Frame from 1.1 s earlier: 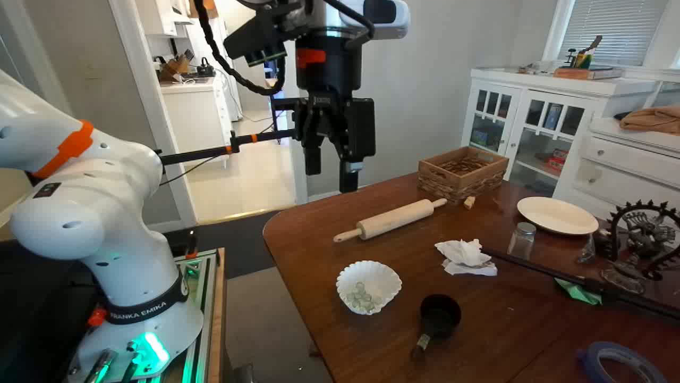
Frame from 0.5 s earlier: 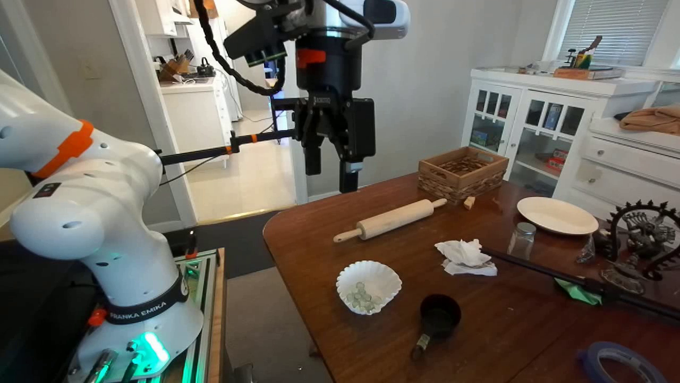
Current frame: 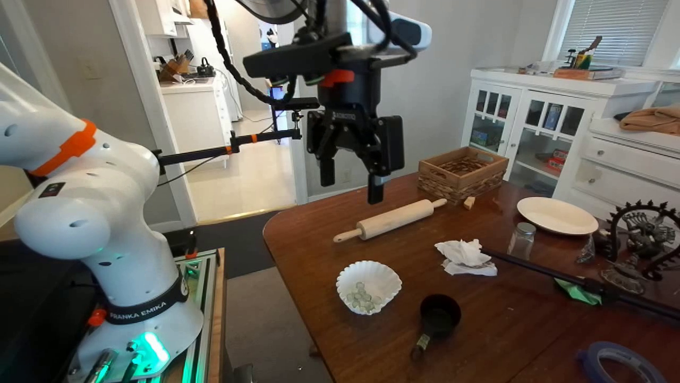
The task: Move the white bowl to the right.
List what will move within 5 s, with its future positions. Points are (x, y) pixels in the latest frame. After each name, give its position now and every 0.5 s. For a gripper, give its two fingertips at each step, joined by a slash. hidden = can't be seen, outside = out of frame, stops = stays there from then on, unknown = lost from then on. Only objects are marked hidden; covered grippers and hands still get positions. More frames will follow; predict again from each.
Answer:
white scalloped bowl: (369, 286) (369, 286) (369, 286) (369, 286) (369, 286) (369, 286) (369, 286) (369, 286) (369, 286) (370, 288) (384, 288)
gripper: (375, 203)/(331, 188) (422, 219)/(370, 210) (414, 240)/(370, 230) (411, 264)/(371, 254) (416, 280)/(376, 268) (414, 279)/(375, 268) (414, 282)/(379, 273) (413, 289)/(387, 285) (407, 287)/(395, 285) (401, 285)/(400, 285) (413, 280)/(413, 280)

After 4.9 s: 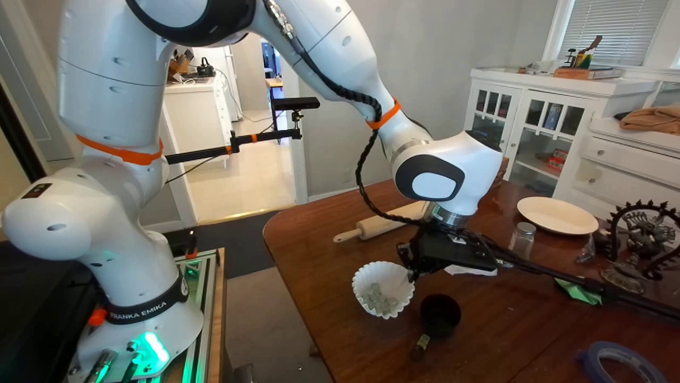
white scalloped bowl: (382, 289) (395, 281) (408, 271) (425, 266) (454, 273) (474, 286) (489, 297) (503, 307) (516, 317) (521, 323) (526, 329)
gripper: (411, 281)/(411, 281) (417, 266)/(417, 266) (429, 261)/(429, 261) (449, 268)/(449, 268) (482, 285)/(482, 285) (499, 310)/(499, 310) (517, 337)/(517, 336) (532, 357)/(532, 357) (528, 350)/(529, 331) (474, 323)/(468, 285) (450, 286)/(430, 261)

